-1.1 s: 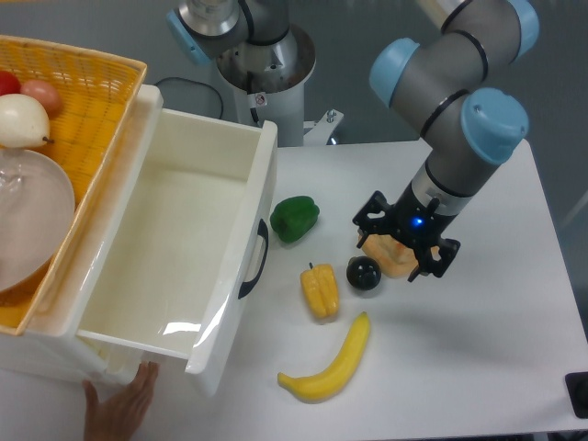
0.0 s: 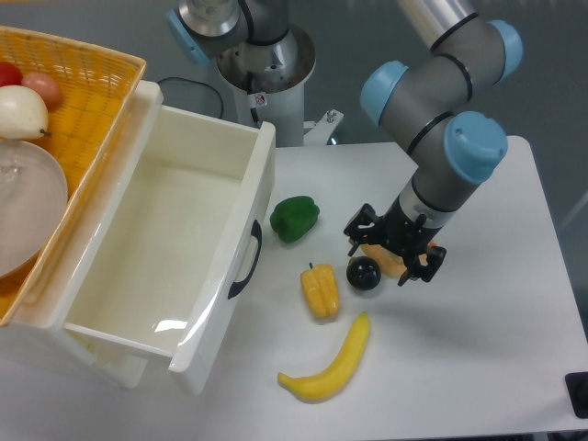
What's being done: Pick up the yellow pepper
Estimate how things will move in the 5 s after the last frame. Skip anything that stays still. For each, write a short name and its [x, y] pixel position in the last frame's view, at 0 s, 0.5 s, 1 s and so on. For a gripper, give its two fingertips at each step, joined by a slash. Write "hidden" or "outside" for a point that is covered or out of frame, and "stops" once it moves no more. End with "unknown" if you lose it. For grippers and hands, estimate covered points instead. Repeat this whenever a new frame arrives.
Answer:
gripper: [399, 282]/[354, 253] [382, 277]/[335, 260] [366, 276]/[319, 261] [362, 287]/[316, 273] [356, 288]/[310, 276] [347, 292]/[301, 283] [346, 293]/[300, 284] [345, 297]/[299, 288] [345, 300]/[299, 291] [341, 298]/[301, 291] [332, 299]/[305, 294]

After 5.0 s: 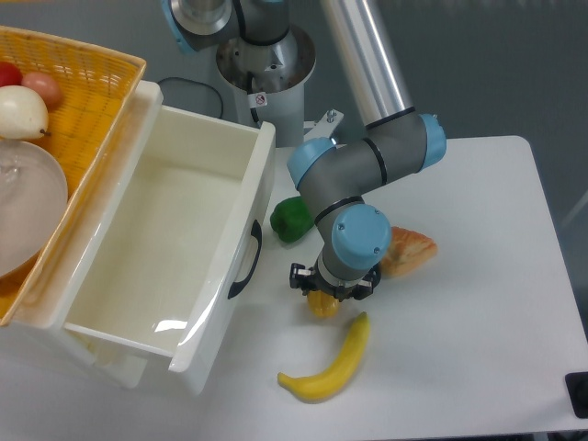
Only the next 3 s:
yellow pepper: [322, 292] [338, 285] [353, 277] [368, 269] [357, 262] [345, 255] [334, 248]
gripper: [332, 299]/[305, 294] [343, 306]/[315, 301] [356, 300]/[328, 290] [388, 281]/[361, 268] [351, 266]/[333, 245] [344, 257]/[327, 235] [344, 258]/[327, 235]

